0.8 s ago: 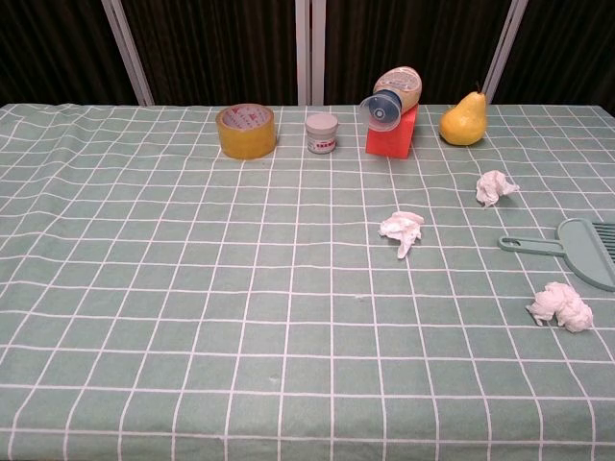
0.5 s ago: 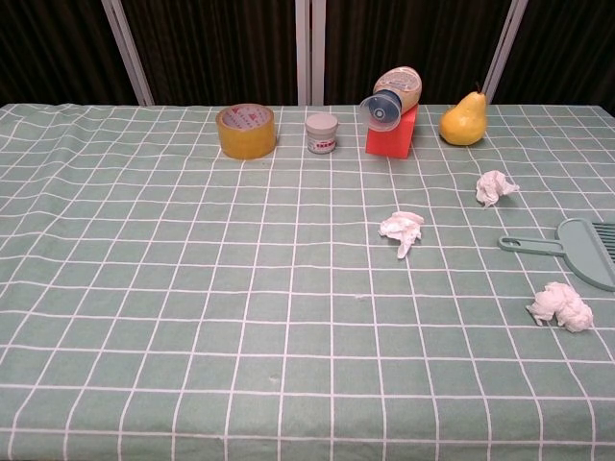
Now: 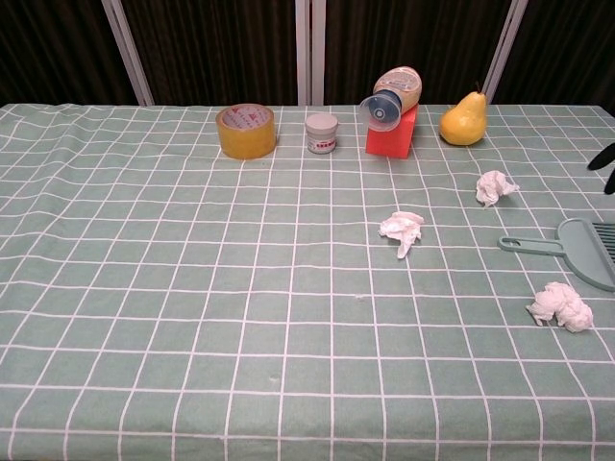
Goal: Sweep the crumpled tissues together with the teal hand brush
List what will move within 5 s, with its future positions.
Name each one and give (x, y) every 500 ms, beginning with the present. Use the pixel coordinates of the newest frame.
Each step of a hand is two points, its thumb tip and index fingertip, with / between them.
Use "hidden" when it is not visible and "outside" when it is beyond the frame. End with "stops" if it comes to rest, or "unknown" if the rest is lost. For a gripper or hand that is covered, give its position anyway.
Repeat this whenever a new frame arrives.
teal hand brush: (582, 252) (582, 252) (582, 252) (587, 246) (595, 208) (537, 167) (445, 182) (455, 181) (524, 182) (582, 240) (493, 244)
crumpled white tissue with a tail: (402, 231) (402, 231) (402, 231) (402, 231) (402, 231) (402, 231) (395, 235) (371, 244) (350, 254) stops
small crumpled white tissue: (495, 188) (495, 188) (495, 188) (495, 188) (495, 188) (494, 188) (435, 208) (403, 224) (385, 235) stops
large crumpled white tissue: (561, 306) (561, 306) (561, 306) (561, 306) (561, 306) (561, 306) (561, 306) (561, 306) (561, 306) (560, 306) (487, 280)
five-fingered robot hand: (613, 219)/(607, 192) (562, 243)/(547, 215) (531, 258)/(511, 231) (536, 249)/(518, 227) (547, 201)/(532, 181) (500, 138)/(491, 124) (416, 140)/(405, 125) (433, 134)/(421, 114) (509, 133)/(496, 110) (558, 187)/(547, 166) (460, 194)/(454, 175)

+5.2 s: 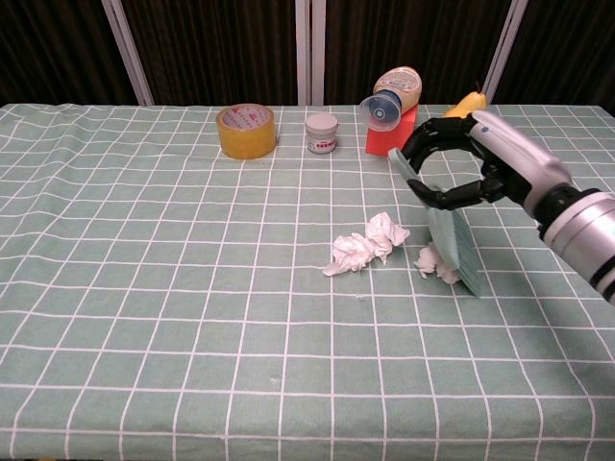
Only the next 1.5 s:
teal hand brush: (443, 229) (414, 192) (500, 187) (579, 217)
crumpled white tissue with a tail: (350, 254) (334, 255) stops
small crumpled white tissue: (385, 235) (362, 225) stops
large crumpled white tissue: (439, 263) (382, 245) (377, 244) (377, 244)
five-fingered robot hand: (408, 182)/(405, 163) (382, 145)/(377, 124) (463, 159)/(452, 138) (532, 216)/(515, 197)

